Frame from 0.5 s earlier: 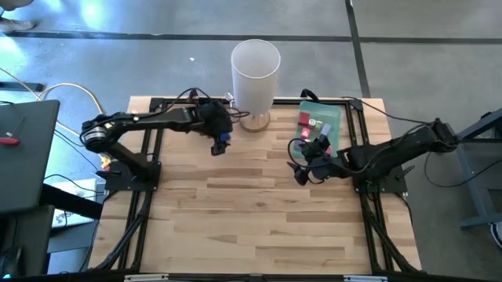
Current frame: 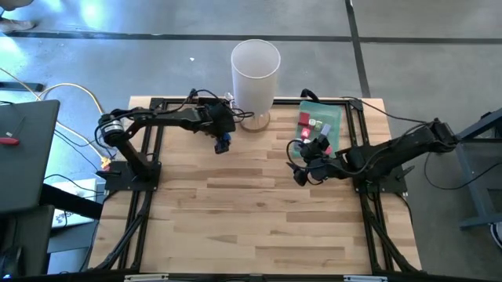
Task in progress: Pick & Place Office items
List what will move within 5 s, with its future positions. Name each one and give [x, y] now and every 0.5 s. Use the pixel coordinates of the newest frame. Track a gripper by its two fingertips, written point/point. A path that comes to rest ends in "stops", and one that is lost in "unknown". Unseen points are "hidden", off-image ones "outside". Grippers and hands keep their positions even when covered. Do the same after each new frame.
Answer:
blue block: [224, 139] [224, 139] [224, 139] [224, 139] [224, 137] [224, 136] [216, 132] [206, 126] [198, 121] stops
robot's left gripper: [227, 128]/[230, 142] [227, 130]/[229, 144] [226, 130]/[229, 144] [224, 131]/[227, 144] [221, 131]/[226, 143] [221, 132]/[225, 139] [226, 135]/[229, 141] [222, 130]/[225, 135] [197, 106]/[202, 109] [197, 115]/[203, 117] [195, 115]/[204, 119]

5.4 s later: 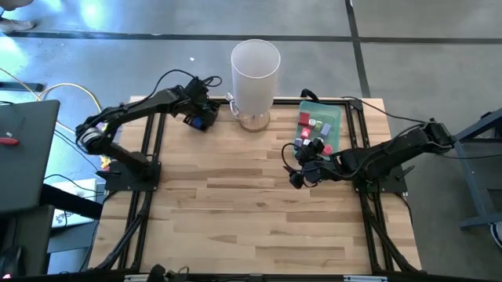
robot's left gripper: [198, 110]/[208, 115] [199, 121]/[207, 128] [201, 135]/[203, 137] [199, 136]/[199, 136] [184, 137]/[184, 137] [176, 137]/[176, 137] [186, 146]/[186, 146] [192, 159]/[192, 159] [199, 166]/[199, 166] stops
robot's right gripper: [284, 166]/[294, 150] [278, 167]/[288, 150] [273, 175]/[279, 156] [272, 174]/[274, 164] [288, 169]/[288, 168] [313, 163]/[313, 163] [317, 159]/[316, 159] [311, 164]/[311, 164] stops

